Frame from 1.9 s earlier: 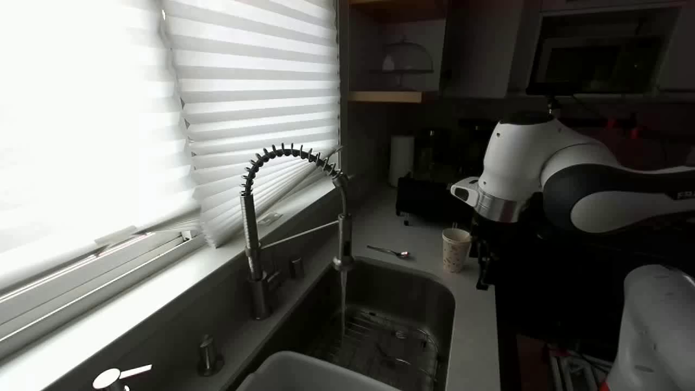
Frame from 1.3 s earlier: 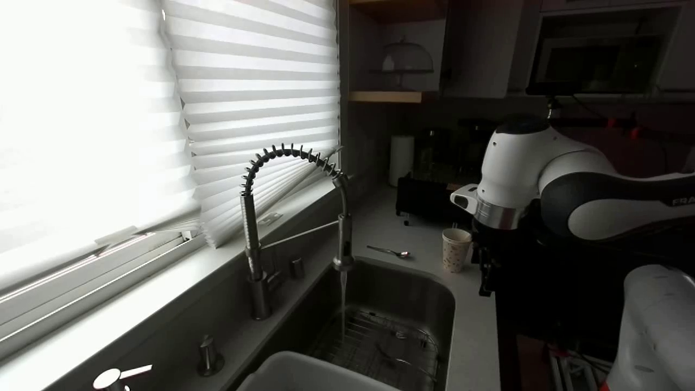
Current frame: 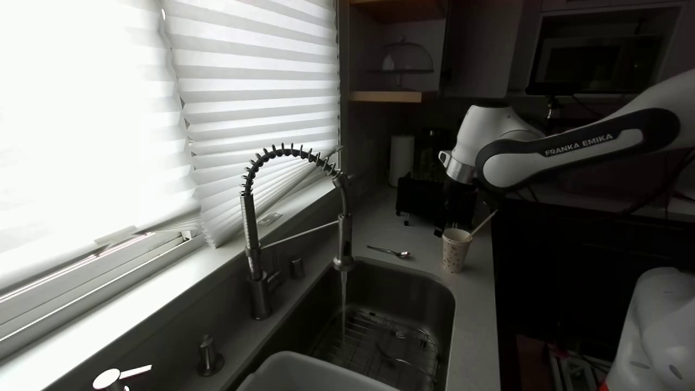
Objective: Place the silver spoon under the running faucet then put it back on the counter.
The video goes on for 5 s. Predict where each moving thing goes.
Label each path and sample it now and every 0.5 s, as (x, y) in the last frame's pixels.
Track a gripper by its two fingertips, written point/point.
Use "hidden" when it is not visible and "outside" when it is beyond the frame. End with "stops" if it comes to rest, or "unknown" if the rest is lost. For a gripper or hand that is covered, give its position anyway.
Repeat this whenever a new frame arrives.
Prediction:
gripper: (448, 220)/(438, 236) (448, 219)/(437, 234) (435, 228)/(424, 239) (416, 233)/(403, 240) (402, 227)/(388, 234) (397, 227)/(383, 234) (399, 226)/(384, 235) (399, 232)/(385, 242) (398, 235)/(384, 244) (396, 240)/(383, 249) (394, 244)/(381, 252)

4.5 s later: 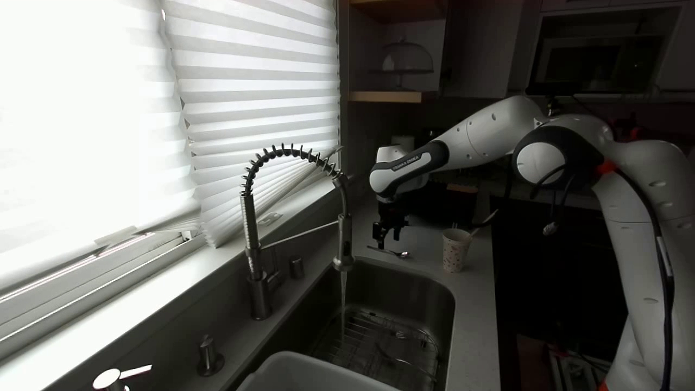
silver spoon: (391, 252) (391, 252) (391, 252) (391, 252) (392, 252) (387, 247) (381, 241) (372, 237) (352, 243) (345, 248) (339, 251)
gripper: (396, 241)/(383, 249) (394, 244)/(381, 252) (390, 250)/(384, 254) (391, 248)/(383, 253) (388, 250)/(387, 251) (387, 245)/(385, 246) (381, 235)/(379, 236) (367, 233)/(365, 233) (348, 238)/(346, 239) (343, 244)/(340, 244) (338, 246)/(335, 247)

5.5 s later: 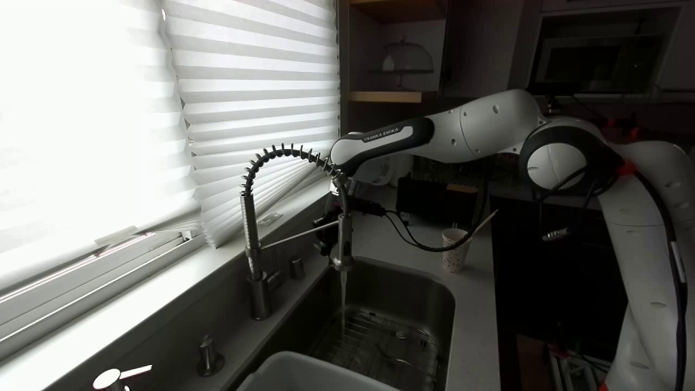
silver spoon: (331, 260) (331, 269) (331, 273) (331, 277) (330, 279) (333, 280) (343, 281) (355, 280) (367, 267) (378, 248) (381, 237)
gripper: (327, 256)/(325, 256) (327, 266)/(324, 266) (328, 270)/(326, 270) (328, 274)/(326, 273) (328, 276)/(325, 276) (328, 279)/(325, 278) (337, 283)/(334, 283) (350, 283)/(348, 283) (362, 268)/(360, 268) (375, 242)/(373, 243) (379, 232)/(376, 232)

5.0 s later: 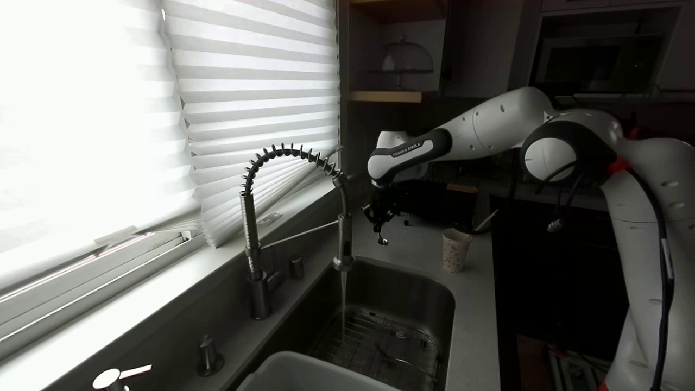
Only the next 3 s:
silver spoon: (381, 237) (377, 244) (380, 250) (386, 250) stops
gripper: (379, 232)/(376, 232) (376, 240)/(373, 240) (377, 247)/(375, 247) (387, 248)/(384, 248) (394, 247)/(381, 245) (401, 231)/(378, 229) (408, 209)/(384, 209)

